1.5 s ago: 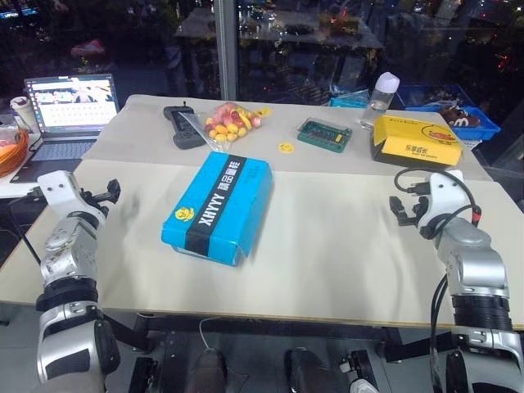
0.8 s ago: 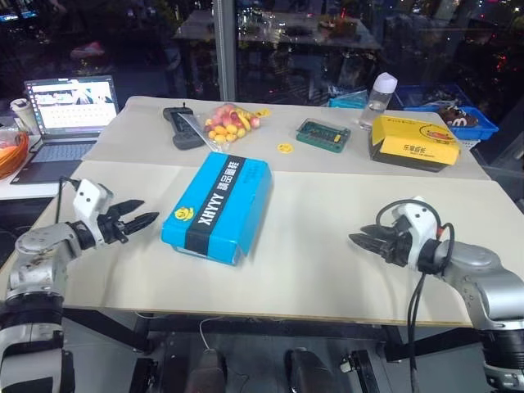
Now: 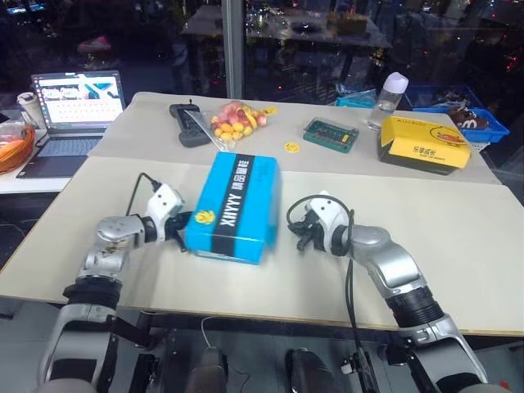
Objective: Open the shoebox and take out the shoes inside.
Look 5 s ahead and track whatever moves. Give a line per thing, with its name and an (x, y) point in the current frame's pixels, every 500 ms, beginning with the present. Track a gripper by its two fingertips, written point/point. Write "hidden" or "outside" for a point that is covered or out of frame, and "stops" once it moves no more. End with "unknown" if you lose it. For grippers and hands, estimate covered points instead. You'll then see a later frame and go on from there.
blue shoebox: (234, 208) (249, 210) (264, 213) (270, 214) (269, 213) (269, 213) (249, 205) (225, 195) (197, 207) (201, 209) (205, 210)
left gripper: (199, 215)/(197, 213) (209, 213)/(207, 210) (218, 210)/(216, 207) (222, 216)/(221, 214) (201, 225)/(199, 222) (177, 249)/(175, 246) (189, 264)/(187, 261) (201, 264)/(199, 261) (200, 269)/(199, 266) (179, 239)/(177, 236) (169, 210)/(168, 207)
right gripper: (287, 227)/(290, 224) (303, 226)/(305, 224) (319, 225)/(321, 223) (322, 223)/(323, 220) (316, 223)/(318, 220) (305, 219)/(306, 216) (279, 198)/(280, 195) (208, 153)/(209, 149) (88, 158)/(90, 151) (166, 184)/(170, 170) (226, 210)/(230, 180)

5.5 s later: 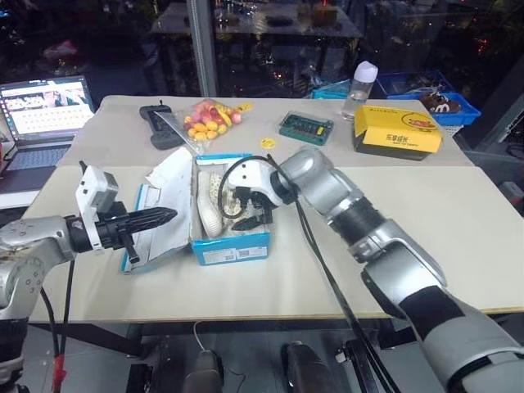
blue shoebox: (205, 210) (206, 205) (208, 205) (209, 205) (211, 204) (220, 200) (221, 199) (224, 199) (225, 198) stops
white child's shoe: (249, 210) (249, 205) (252, 204) (252, 204) (254, 202) (262, 197) (264, 197) (267, 196) (267, 194) (266, 191) (268, 189)
white child's shoe: (215, 203) (216, 199) (219, 198) (219, 198) (221, 197) (226, 192) (229, 192) (231, 191) (231, 189) stops
left gripper: (178, 214)/(176, 211) (182, 215)/(180, 212) (186, 213)/(184, 210) (191, 215)/(190, 213) (193, 217)/(191, 214) stops
right gripper: (232, 228)/(232, 195) (227, 216)/(228, 192) (229, 218)/(229, 196) (231, 215)/(231, 203) (234, 209)/(234, 202) (239, 194)/(240, 187) (242, 195)/(243, 185) (247, 203)/(247, 186) (251, 209)/(246, 194) (248, 204)/(245, 193) (248, 203)/(246, 197)

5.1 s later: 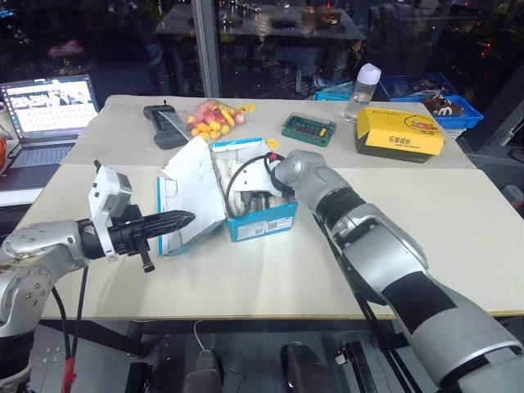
blue shoebox: (228, 194) (228, 192) (233, 189) (222, 201) (220, 208) (227, 210) (243, 211) (260, 211) stops
white child's shoe: (269, 189) (269, 184) (273, 181) (258, 180) (250, 162) (252, 141) (277, 114) (340, 124) (402, 189) (403, 194) (403, 195)
white child's shoe: (232, 185) (233, 180) (236, 174) (225, 187) (225, 191) (229, 189) (250, 195) (278, 207) stops
left gripper: (196, 217)/(194, 214) (197, 217)/(195, 214) (198, 218)/(196, 214) (199, 219)/(198, 216) (199, 219)/(197, 217) (199, 218)/(197, 216) (199, 216)/(198, 213) (198, 207)/(196, 204) (193, 194)/(191, 191) stops
right gripper: (248, 203)/(246, 197) (247, 196)/(247, 191) (246, 188)/(247, 183) (238, 174)/(238, 170) (236, 146)/(237, 141) (243, 117)/(244, 113) (275, 89)/(277, 84) (337, 107)/(339, 102) (390, 185)/(392, 179) (399, 178)/(405, 166) (373, 148)/(395, 133)

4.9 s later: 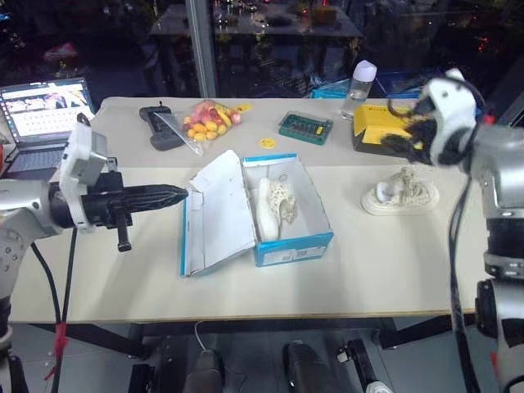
white child's shoe: (278, 207) (282, 207) (286, 207) (284, 205) (277, 204) (268, 202) (269, 171) (350, 133) (407, 153) (445, 192) (436, 229)
left gripper: (189, 194)/(187, 192) (192, 194)/(190, 191) (194, 194)/(192, 191) (196, 193)/(194, 190) (197, 192)/(195, 189) (199, 191)/(197, 188) (198, 191)/(196, 188) (199, 193)/(197, 191) (203, 196)/(201, 192) (208, 196)/(206, 193) (211, 195)/(210, 192)
right gripper: (382, 142)/(405, 127) (338, 174)/(354, 158) (294, 205)/(302, 189) (297, 202)/(303, 188) (291, 200)/(295, 192) (284, 194)/(286, 191) (287, 150)/(288, 147) (372, 111)/(373, 106) (440, 132)/(440, 127) (480, 183)/(481, 178) (454, 223)/(455, 219)

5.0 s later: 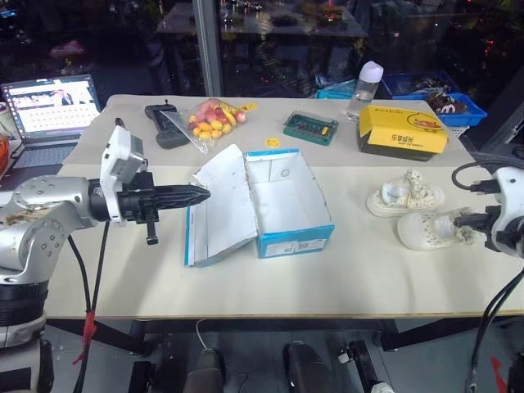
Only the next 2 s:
white child's shoe: (404, 196) (402, 197) (400, 198) (412, 204) (414, 206)
white child's shoe: (436, 229) (427, 228) (421, 227) (434, 230) (438, 232)
left gripper: (211, 195)/(210, 192) (198, 178)/(196, 175) (183, 157)/(179, 154) (113, 208)/(110, 206) (131, 222)/(128, 221)
right gripper: (454, 223)/(455, 219) (435, 194)/(444, 185) (420, 161)/(438, 146) (382, 238)/(404, 234) (373, 242)/(396, 240)

